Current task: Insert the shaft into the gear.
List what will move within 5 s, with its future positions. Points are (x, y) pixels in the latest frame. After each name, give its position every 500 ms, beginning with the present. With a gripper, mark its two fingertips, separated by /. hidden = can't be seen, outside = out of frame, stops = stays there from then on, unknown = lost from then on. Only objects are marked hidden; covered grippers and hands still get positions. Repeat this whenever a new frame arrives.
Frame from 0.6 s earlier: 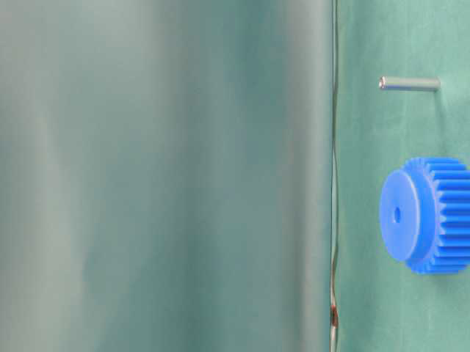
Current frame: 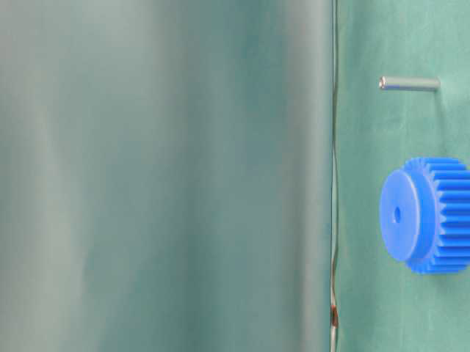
silver metal shaft: (409, 84) (409, 84) (409, 84) (408, 84) (402, 86) (396, 88) (373, 116) (336, 164) (324, 204) (362, 216) hidden
black robot gripper: outside outside (338, 84)/(320, 80) (385, 95)/(366, 88) (382, 96)/(369, 91) (379, 98)/(372, 93) (358, 125)/(353, 121) (320, 173)/(316, 169) (307, 214)/(304, 209) (345, 226)/(341, 221) (378, 226)/(371, 220)

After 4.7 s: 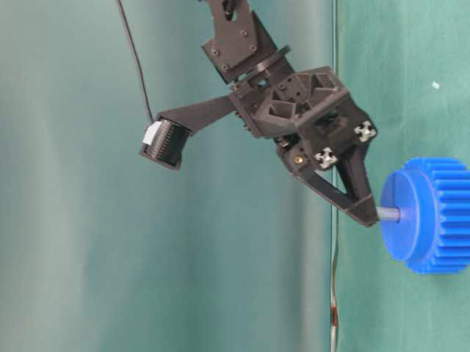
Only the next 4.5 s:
silver metal shaft: (389, 213) hidden hidden hidden (413, 213) stops
black robot gripper: (372, 224)/(367, 219) (382, 227)/(373, 220) (393, 230)/(379, 220) (402, 232)/(384, 221) (292, 221)/(284, 215) (220, 159)/(217, 156) (169, 53)/(173, 51) (178, 33)/(183, 31) (185, 18)/(191, 15) (184, 18)/(191, 15)

